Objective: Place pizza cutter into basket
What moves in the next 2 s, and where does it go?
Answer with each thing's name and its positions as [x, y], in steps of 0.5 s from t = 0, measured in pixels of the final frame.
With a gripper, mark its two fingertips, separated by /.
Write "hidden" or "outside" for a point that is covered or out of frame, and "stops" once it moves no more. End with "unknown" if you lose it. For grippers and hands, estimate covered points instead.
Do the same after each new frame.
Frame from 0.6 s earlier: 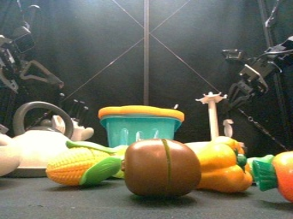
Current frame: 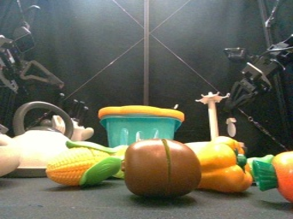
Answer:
white toy pizza cutter: [230, 120] [237, 118] [205, 113] [174, 108] [149, 104]
right gripper: [230, 109]/[226, 107] [235, 109]/[231, 106] [204, 100]/[200, 97] [173, 91]/[170, 89] [149, 85]/[146, 82]

